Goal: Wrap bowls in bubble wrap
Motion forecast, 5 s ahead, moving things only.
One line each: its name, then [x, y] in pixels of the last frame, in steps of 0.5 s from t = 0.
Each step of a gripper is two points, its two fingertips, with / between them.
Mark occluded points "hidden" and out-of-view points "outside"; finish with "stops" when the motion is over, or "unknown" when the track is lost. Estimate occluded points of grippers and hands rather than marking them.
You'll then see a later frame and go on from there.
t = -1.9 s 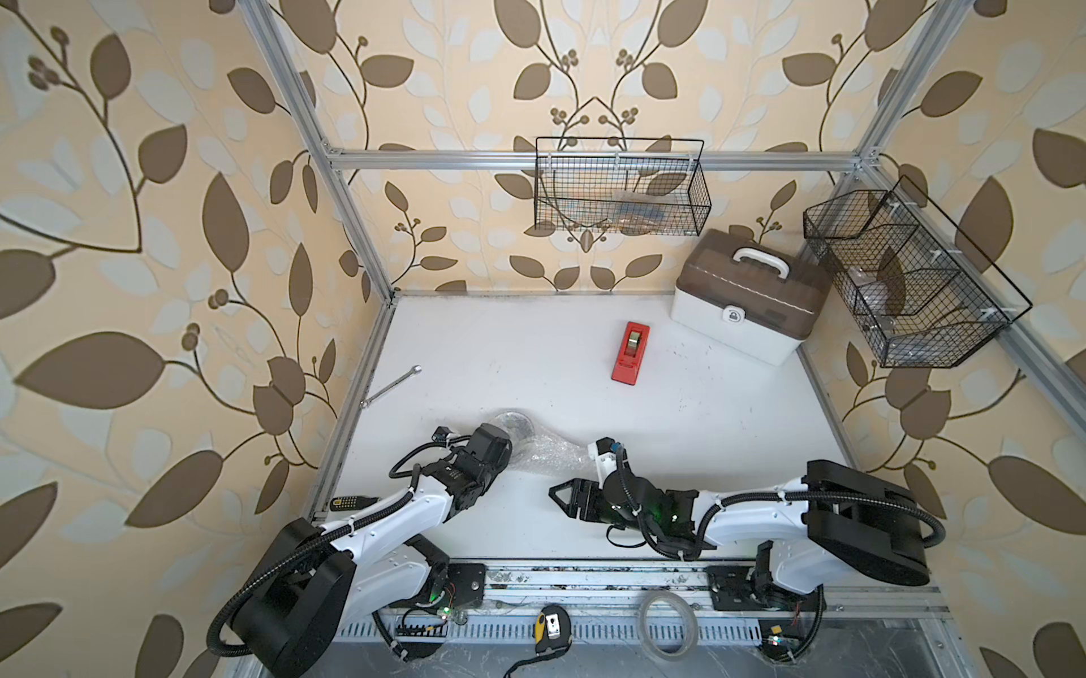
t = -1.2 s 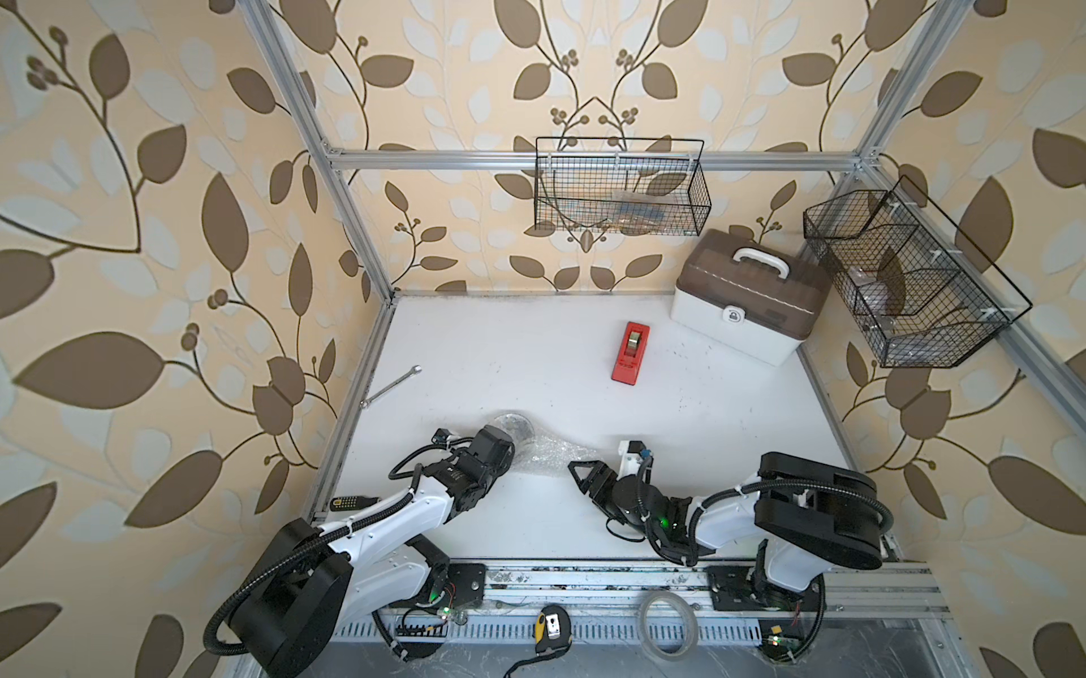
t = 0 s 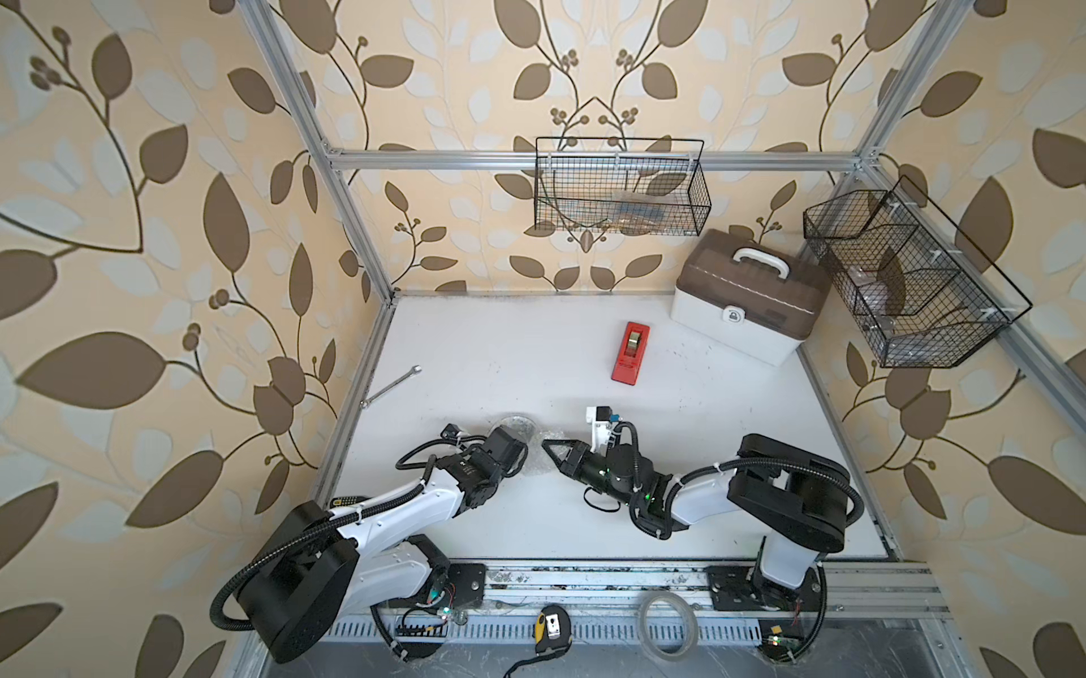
bowl in bubble wrap: [523, 444] [521, 440] [525, 436] [526, 431] [514, 432] [499, 436] stops
robot's left gripper: [495, 458]/[498, 454] [496, 459]/[499, 455] [502, 454]/[505, 450] [502, 444]/[505, 441] [483, 457]/[490, 450] [469, 472]/[489, 453] [458, 472]/[478, 447] [467, 475]/[485, 449] [470, 466]/[484, 441] [468, 460]/[482, 437] [473, 464]/[481, 450]
robot's right gripper: [544, 444]/[544, 444] [550, 435]/[551, 435] [516, 430]/[517, 430] [515, 431]/[516, 431] [499, 441]/[500, 441] stops

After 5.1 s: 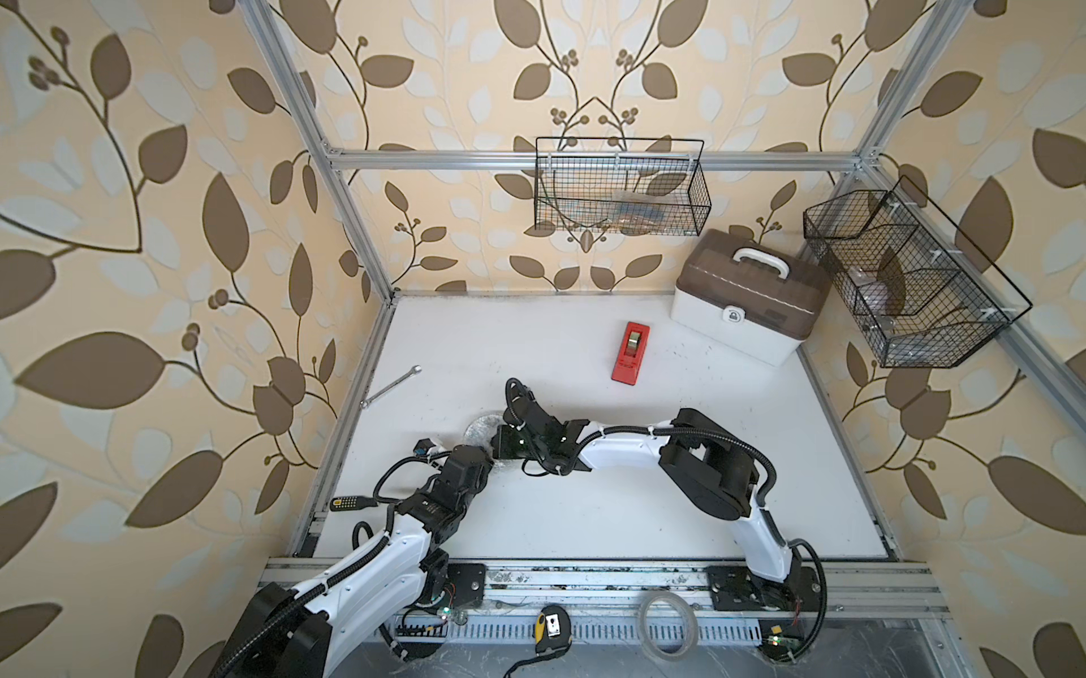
bowl in bubble wrap: [490, 437] [499, 439] [507, 440] [521, 451] [544, 465] [553, 472] [553, 473] [557, 472] [554, 470] stops
robot's left gripper: [474, 463]/[483, 450] [482, 457]/[486, 452] [494, 452]/[497, 449] [507, 461]/[510, 459] [529, 474]/[534, 472] [539, 475]/[543, 474] [537, 477]/[541, 476] [539, 477]/[544, 476] [535, 477]/[539, 476] [535, 475]/[539, 473] [525, 475]/[545, 470]
robot's right gripper: [493, 442]/[494, 442] [504, 440]/[505, 440] [515, 418]/[522, 420] [528, 426]/[535, 428] [573, 445]/[580, 444] [563, 489]/[574, 483] [556, 475]/[568, 468] [563, 460]/[564, 460] [557, 455]/[557, 455] [549, 455]/[550, 454] [548, 446]/[549, 446]

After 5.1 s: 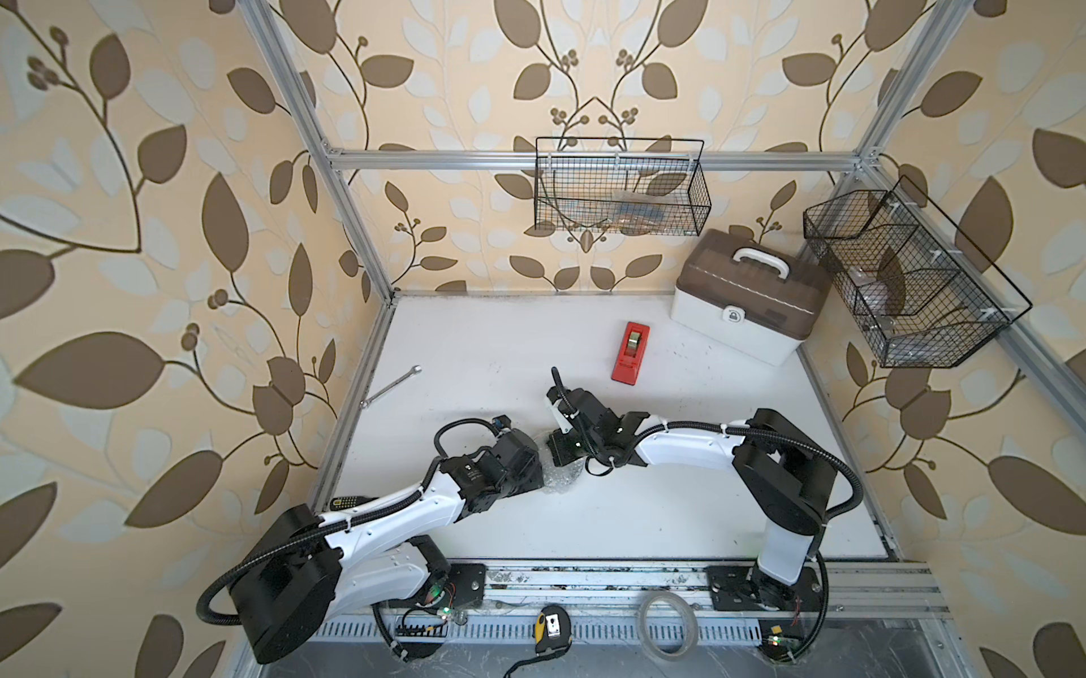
robot's right gripper: [548, 445]/[549, 445] [548, 444]/[549, 443] [547, 443]/[548, 442] [547, 441]/[548, 441] [546, 437]/[547, 437] [550, 427]/[552, 426] [558, 395]/[566, 394] [644, 340]/[654, 346] [635, 353]/[643, 360] [626, 351]/[634, 357] [623, 351]/[627, 355]

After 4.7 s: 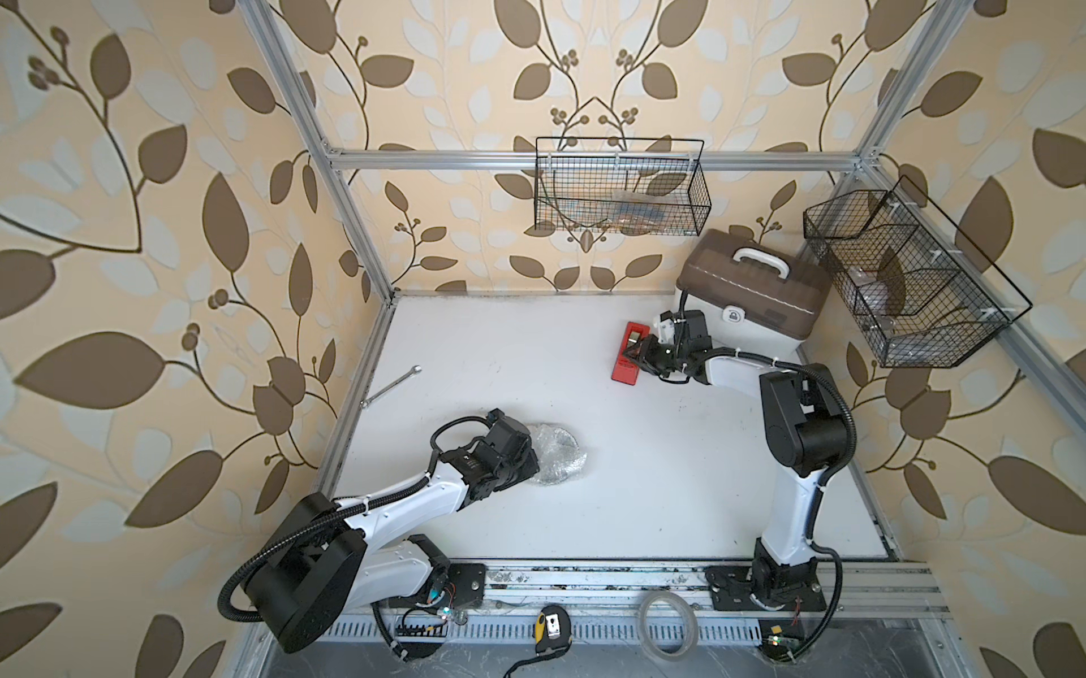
robot's left gripper: [529, 463]/[533, 462] [529, 463]/[533, 461] [530, 462]/[534, 461] [533, 461]/[536, 459] [535, 460]/[538, 458] [535, 459]/[539, 458] [539, 457]/[543, 456] [542, 456]/[545, 454] [541, 456]/[545, 455] [544, 454]/[547, 453] [549, 451]/[552, 450]
robot's right gripper: [623, 352]/[630, 357] [625, 352]/[626, 353] [627, 348]/[627, 348] [631, 332]/[631, 332] [632, 323]/[632, 324] [629, 323]/[630, 323] [623, 366]/[624, 366] [620, 383]/[620, 383] stops

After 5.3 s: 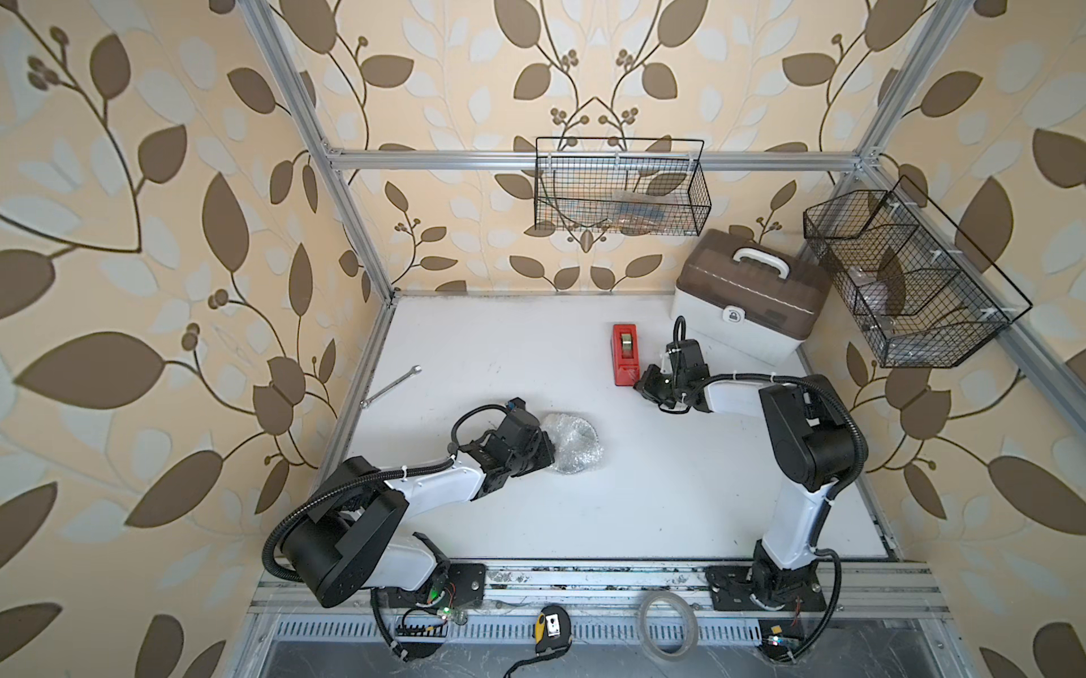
robot's right gripper: [636, 386]/[637, 386] [648, 386]/[649, 386] [637, 395]/[645, 398] [631, 378]/[647, 377] [630, 381]/[644, 377] [634, 382]/[637, 381] [621, 381]/[621, 381] [600, 369]/[601, 370] [615, 382]/[626, 381] [610, 382]/[623, 378] [615, 383]/[617, 382]

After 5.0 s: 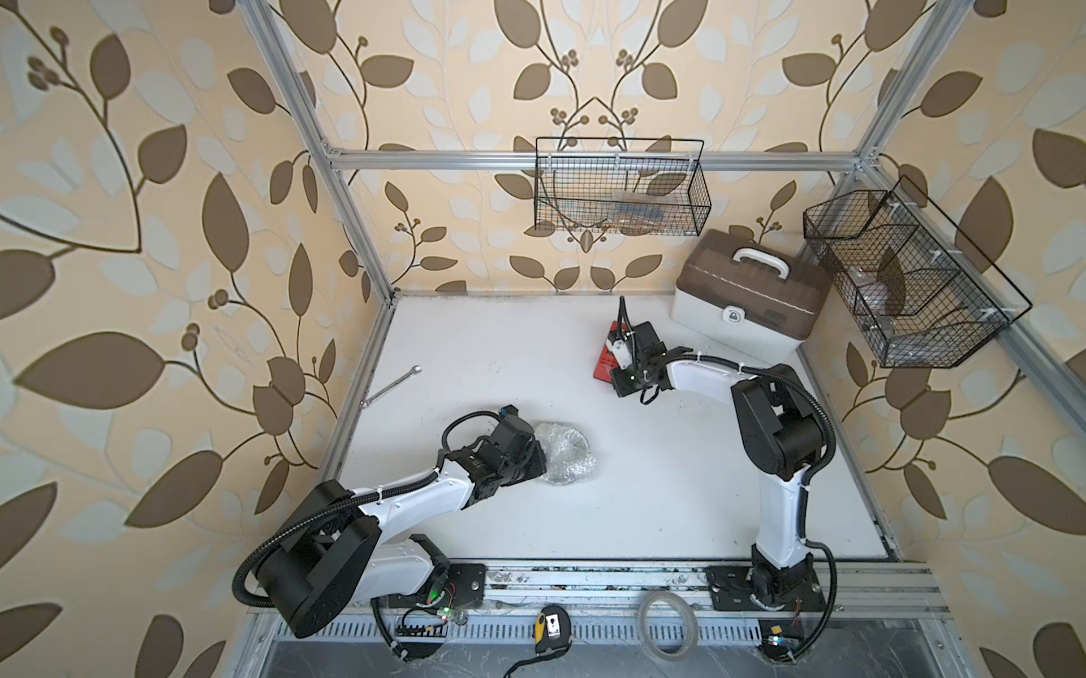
robot's right gripper: [614, 382]/[617, 381] [601, 380]/[602, 380] [589, 367]/[590, 367] [602, 392]/[603, 393] [625, 391]/[625, 391] [631, 399]/[631, 399] [575, 445]/[575, 445] [555, 449]/[555, 450] stops

